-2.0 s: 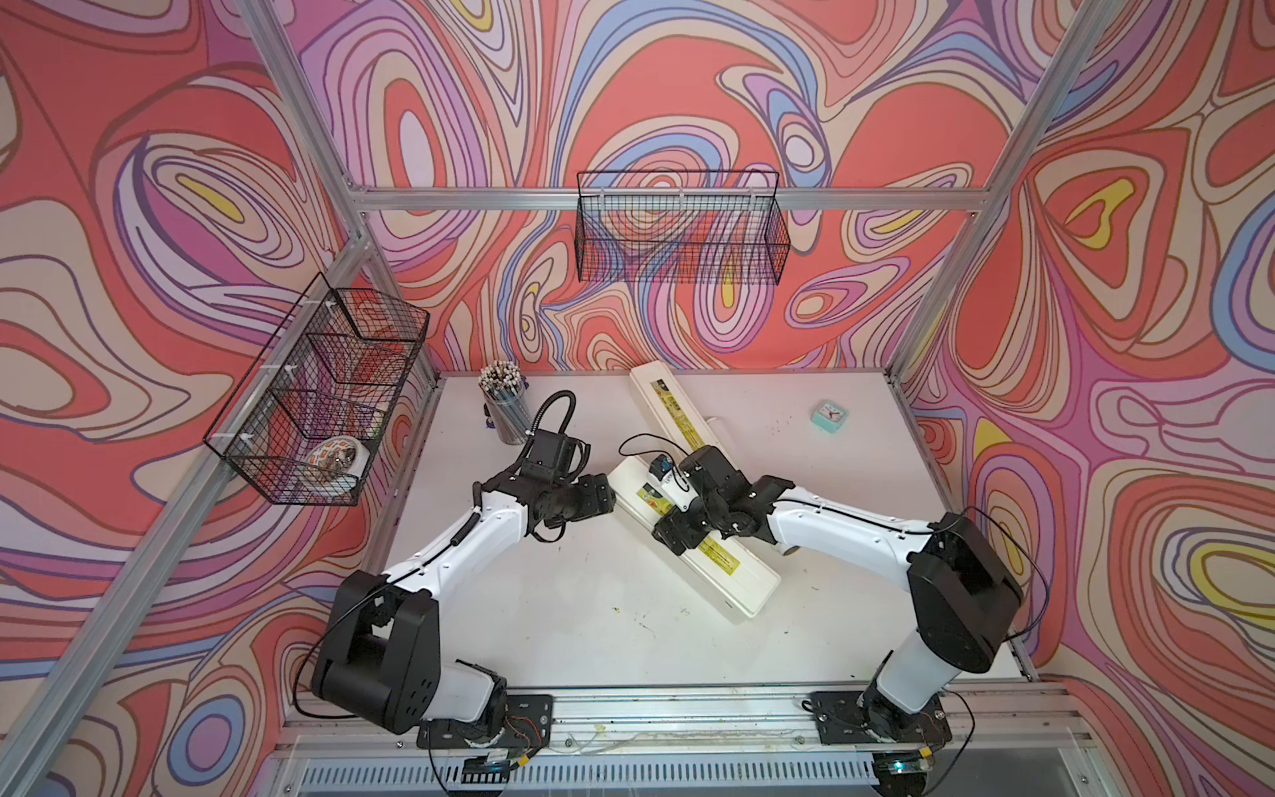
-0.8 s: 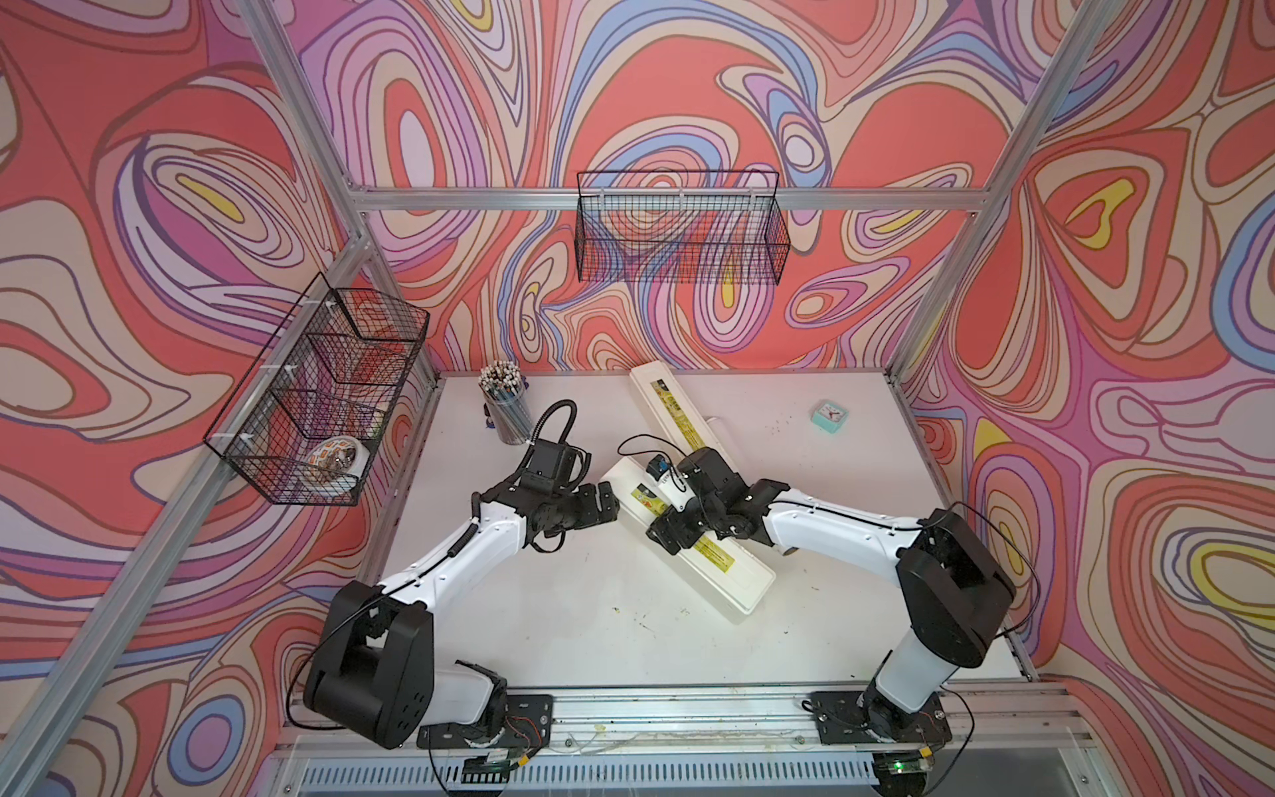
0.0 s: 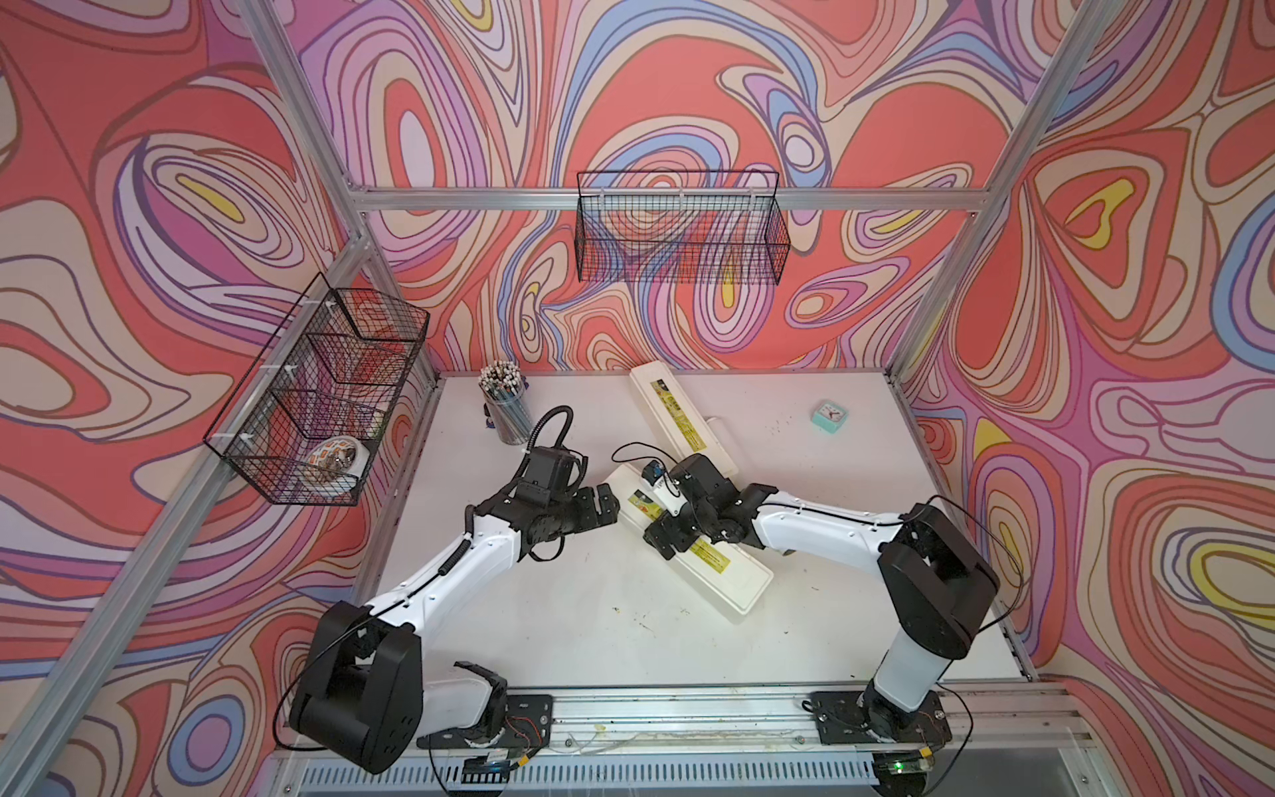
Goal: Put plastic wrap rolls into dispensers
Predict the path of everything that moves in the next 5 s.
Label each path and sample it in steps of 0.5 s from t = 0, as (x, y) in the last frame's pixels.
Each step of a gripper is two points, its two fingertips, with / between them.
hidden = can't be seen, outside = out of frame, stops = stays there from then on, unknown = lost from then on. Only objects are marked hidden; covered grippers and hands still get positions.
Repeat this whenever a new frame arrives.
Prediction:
robot's left gripper: (574, 518)/(618, 505) (575, 520)/(619, 507) (576, 520)/(619, 506) (576, 521)/(619, 508) (576, 522)/(620, 509) (579, 523)/(622, 509) (586, 514)/(628, 501) (607, 515)/(648, 505) (621, 513)/(661, 501) (631, 510)/(669, 497) (632, 489)/(669, 475)
robot's right gripper: (646, 537)/(678, 506) (651, 529)/(683, 500) (656, 520)/(690, 493) (653, 525)/(688, 497) (653, 527)/(689, 499) (651, 524)/(688, 496) (649, 520)/(687, 493) (664, 501)/(704, 477) (697, 546)/(733, 535) (689, 536)/(718, 534) (655, 545)/(683, 543)

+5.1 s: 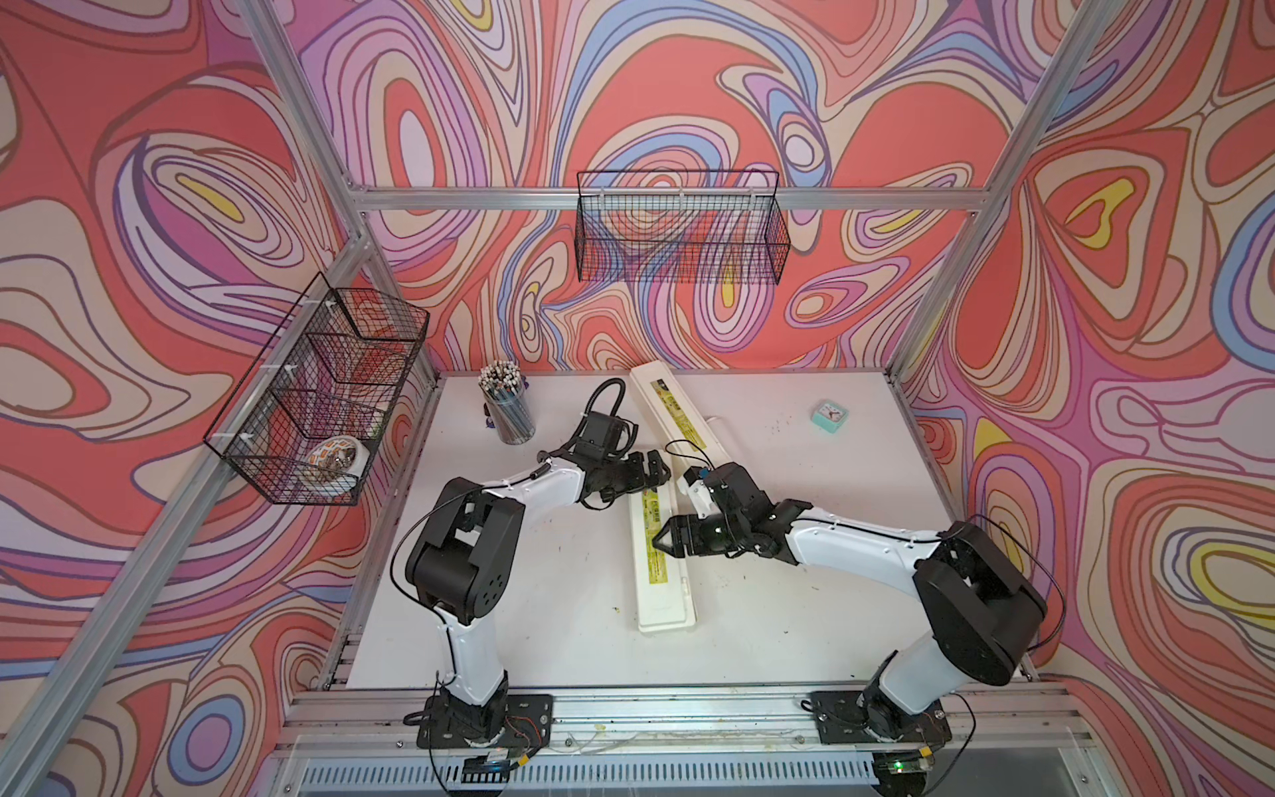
robot's left gripper: (632, 487)/(670, 474) (628, 485)/(671, 480) (628, 517)/(676, 519) (636, 544)/(687, 550) (639, 556)/(691, 561) (642, 557)/(693, 559) (647, 565)/(696, 561) (653, 563)/(703, 556) stops
robot's right gripper: (654, 543)/(682, 541) (658, 542)/(692, 538) (679, 538)/(715, 531) (707, 550)/(744, 546) (713, 586)/(740, 583) (692, 603)/(713, 597) (686, 602)/(707, 595) (687, 600)/(707, 592) (691, 600)/(712, 592) (690, 591)/(704, 587) (686, 589)/(699, 586)

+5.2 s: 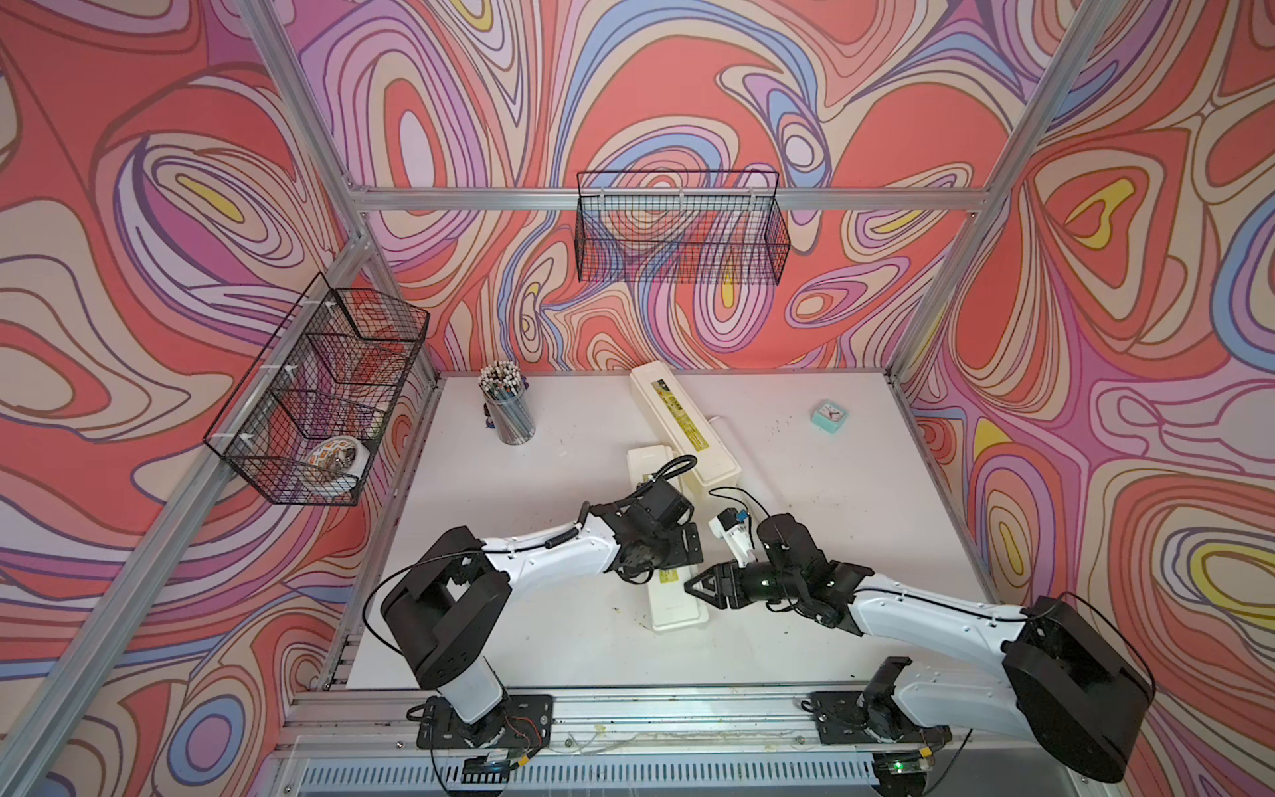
white plastic wrap roll: (757, 482) (759, 482) (770, 477) (789, 470) (803, 465) (804, 465) (798, 467) (791, 469) (785, 472) stops
robot's left gripper: (651, 562)/(699, 550) (651, 564)/(698, 552) (662, 558)/(709, 549) (651, 549)/(700, 547) (652, 542)/(702, 545) (654, 544)/(703, 547) (654, 547)/(703, 541) (656, 549)/(703, 538) (650, 540)/(699, 536) (646, 532)/(695, 533) (647, 525)/(695, 528)
robot's right gripper: (686, 588)/(701, 584) (686, 587)/(701, 584) (692, 598)/(716, 591) (674, 585)/(696, 579) (682, 581)/(709, 572) (673, 575)/(704, 566) (669, 569)/(696, 562) stops

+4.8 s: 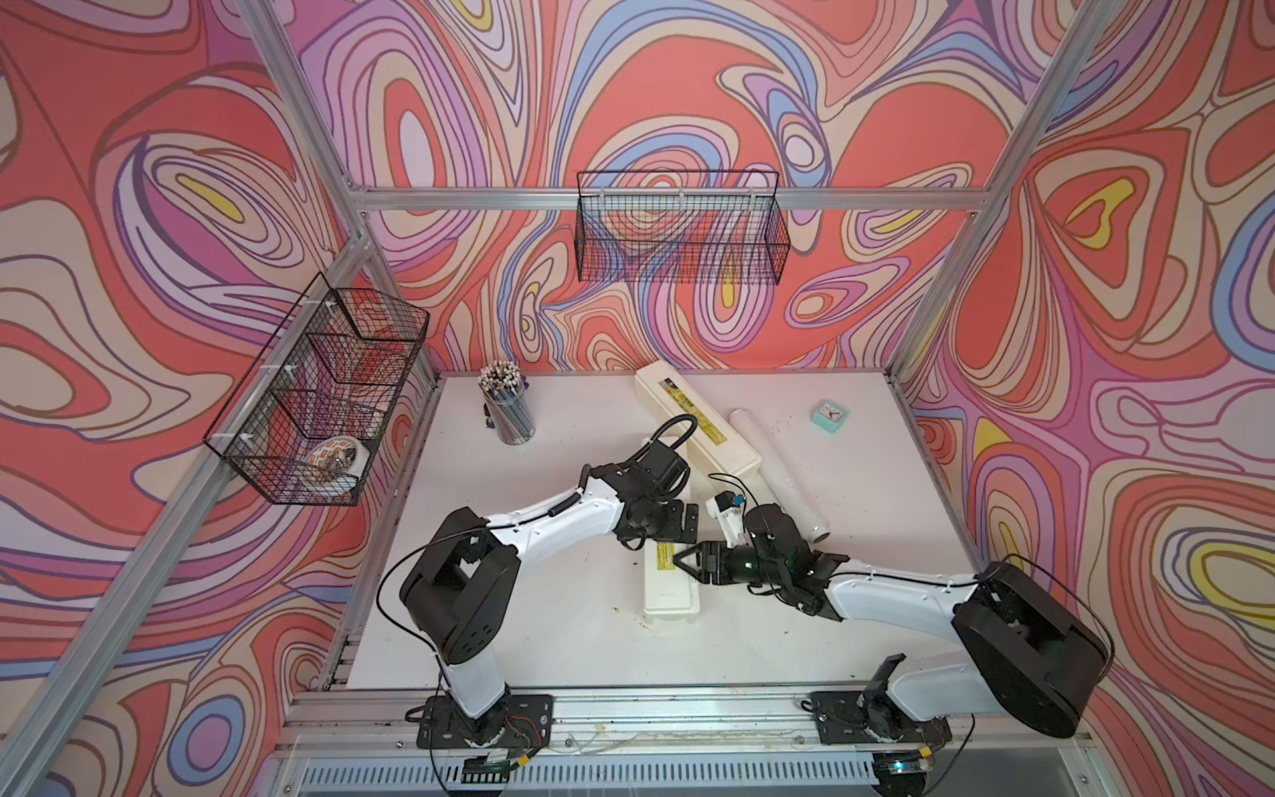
cream dispenser with yellow label: (669, 532) (665, 532) (665, 532) (665, 532) (665, 532) (664, 532) (658, 530) (653, 530) (648, 530) (639, 531) (617, 534)
robot's left gripper: (646, 531)/(695, 533) (647, 500)/(696, 506) (630, 504)/(669, 505) (638, 517)/(674, 518) (633, 515)/(673, 517) (621, 485)/(656, 479) (614, 498)/(647, 486) (604, 500)/(633, 485) (606, 498)/(635, 483) (599, 498)/(632, 484) (565, 456)/(607, 439)
robot's right gripper: (676, 563)/(693, 563) (673, 563)/(689, 565) (672, 563)/(690, 563) (677, 552)/(709, 551) (676, 473)/(708, 479) (654, 468)/(679, 475) (643, 469)/(658, 475) (634, 477)/(663, 484) (629, 540)/(665, 532) (619, 523)/(654, 523) (584, 501)/(619, 504)

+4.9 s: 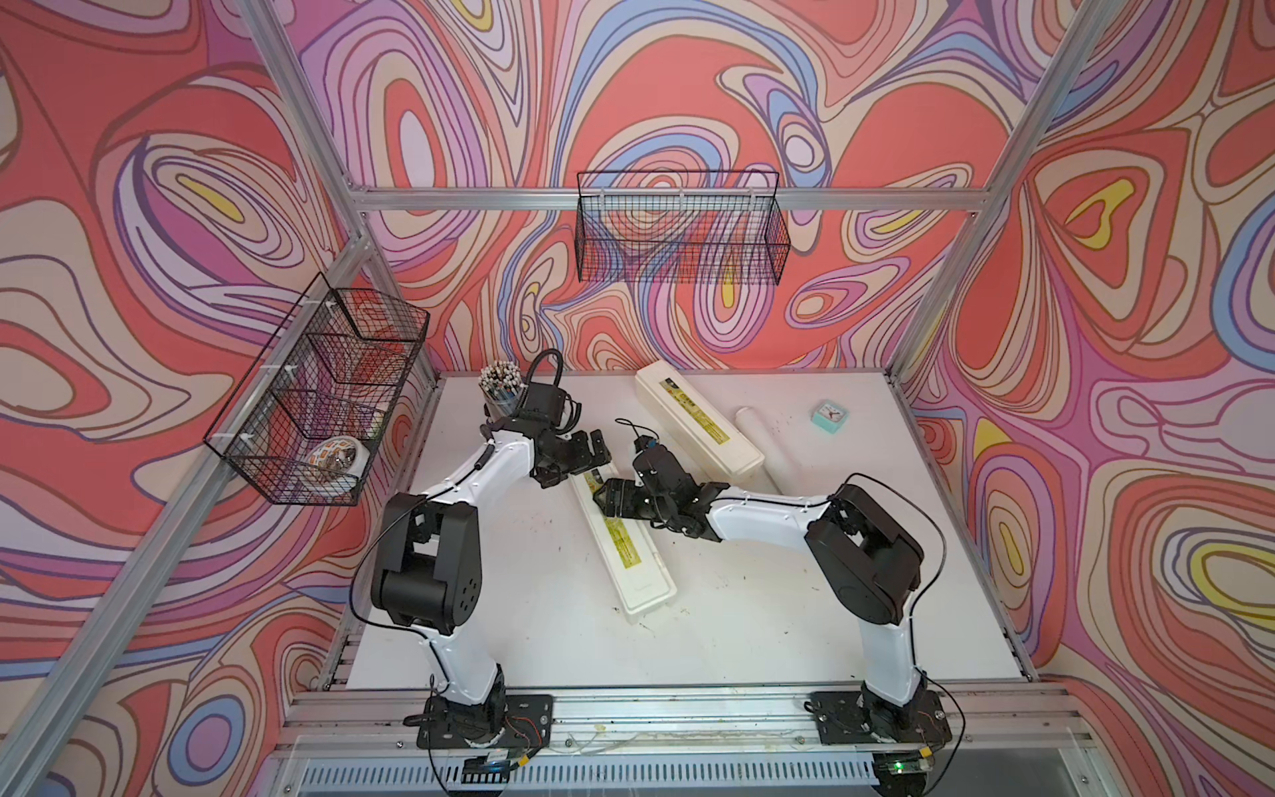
cream dispenser with yellow label: (620, 534) (606, 532) (606, 532) (596, 520) (580, 500) (564, 480) (564, 485) (565, 488) (580, 488) (612, 486) (651, 483)
robot's left gripper: (570, 474)/(611, 457) (558, 486)/(607, 473) (572, 534)/(623, 527) (581, 535)/(629, 528) (555, 499)/(595, 494) (541, 469)/(587, 470) (543, 470)/(587, 470) (545, 466)/(592, 465) (558, 463)/(601, 458) (598, 457)/(639, 451) (635, 453)/(671, 445)
robot's right gripper: (594, 500)/(626, 502) (606, 520)/(648, 509) (688, 458)/(734, 449) (688, 432)/(729, 425) (674, 418)/(713, 411) (677, 421)/(717, 414) (679, 425)/(718, 418) (681, 431)/(722, 425) stops

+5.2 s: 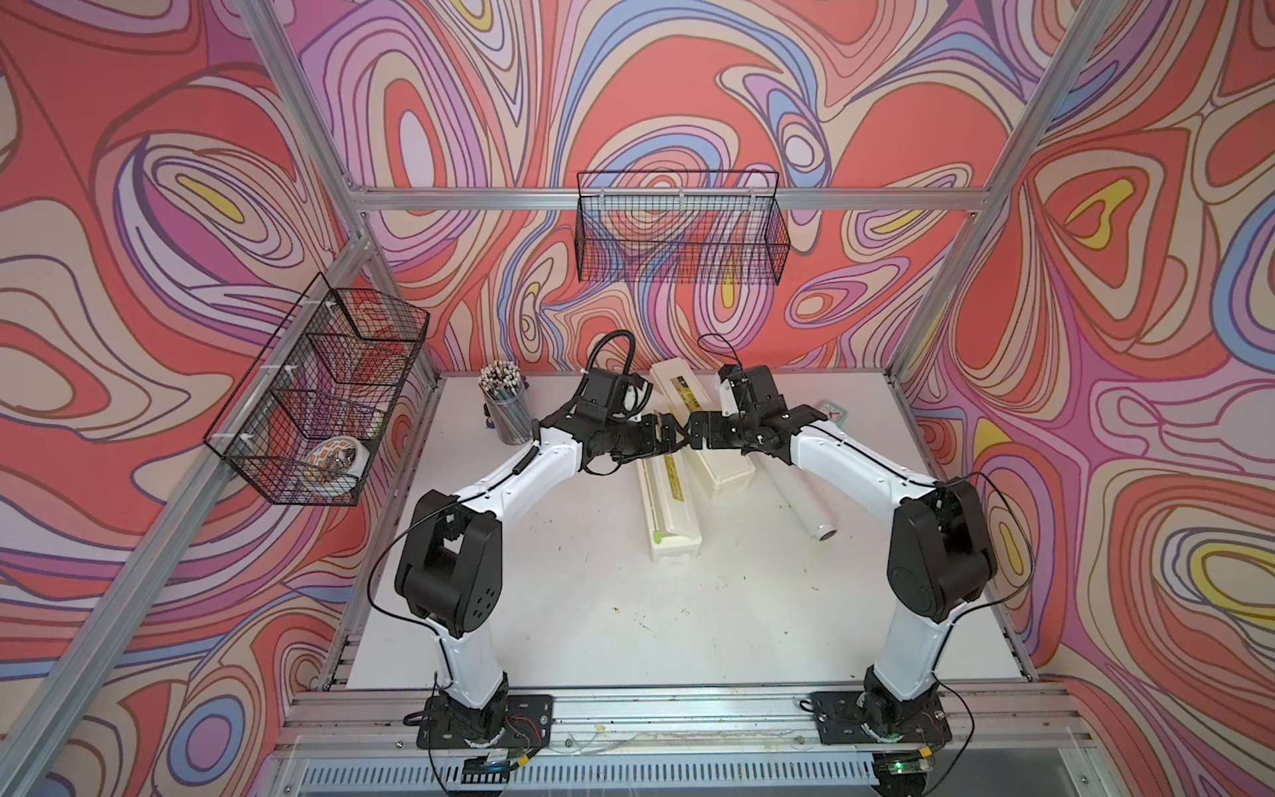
cream dispenser with yellow label: (667, 482) (685, 476) (685, 476) (676, 473) (634, 468) (592, 465) stops
cream dispenser with yellow label: (701, 424) (709, 420) (709, 420) (709, 420) (709, 420) (709, 421) (709, 422) (709, 422) (707, 422) (709, 428) (711, 474)
robot's left gripper: (654, 449)/(689, 439) (690, 442)/(722, 433) (667, 440)/(707, 439) (597, 473)/(640, 469) (570, 473)/(613, 466) (543, 462)/(589, 452) (549, 456)/(594, 447) (550, 457)/(595, 447) (548, 457)/(594, 448) (553, 461)/(597, 451) (558, 465)/(602, 454)
robot's right gripper: (684, 430)/(726, 430) (719, 419)/(762, 425) (716, 447)/(753, 451) (696, 479)/(712, 481) (652, 478)/(657, 479) (597, 471)/(621, 478) (649, 423)/(691, 423) (679, 406)/(720, 402) (674, 394)/(714, 389) (677, 403)/(709, 398) (674, 472)/(708, 457)

